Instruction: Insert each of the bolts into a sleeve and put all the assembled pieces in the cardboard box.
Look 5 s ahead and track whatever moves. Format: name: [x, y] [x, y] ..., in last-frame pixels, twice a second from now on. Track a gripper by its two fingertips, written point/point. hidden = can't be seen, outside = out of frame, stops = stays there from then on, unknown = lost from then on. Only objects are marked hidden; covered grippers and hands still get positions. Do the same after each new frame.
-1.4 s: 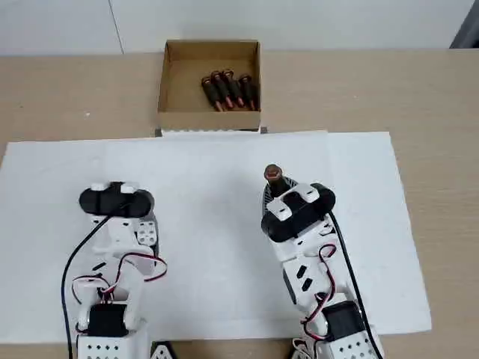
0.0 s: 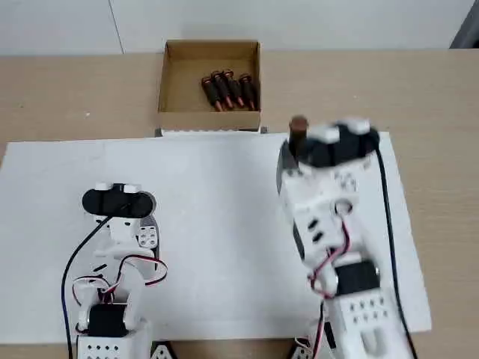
copper bolt in black sleeve: [298, 137] hidden hidden hidden hidden hidden hidden [239, 87] stops
copper bolt in black sleeve: [212, 93] [212, 93] [212, 93] [208, 93] [197, 95] [182, 101] stops
copper bolt in black sleeve: [222, 88] [222, 88] [222, 88] [219, 89] [212, 90] [207, 91] stops
right gripper: [287, 143]/[308, 140] [266, 118]/[283, 115] [244, 92]/[259, 89] [230, 78]/[244, 75] [226, 80]/[241, 76] [228, 75]/[245, 71] [242, 52]/[263, 49] [287, 59]/[308, 57] [330, 97]/[349, 96] [336, 146]/[352, 146] [325, 189]/[337, 188]

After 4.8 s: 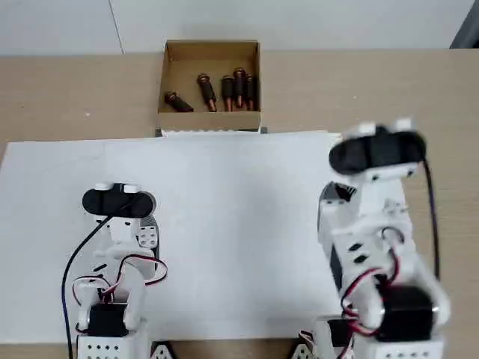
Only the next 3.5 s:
right gripper: [331, 185]/[344, 185] [316, 194]/[326, 193] [309, 198]/[317, 197] stops

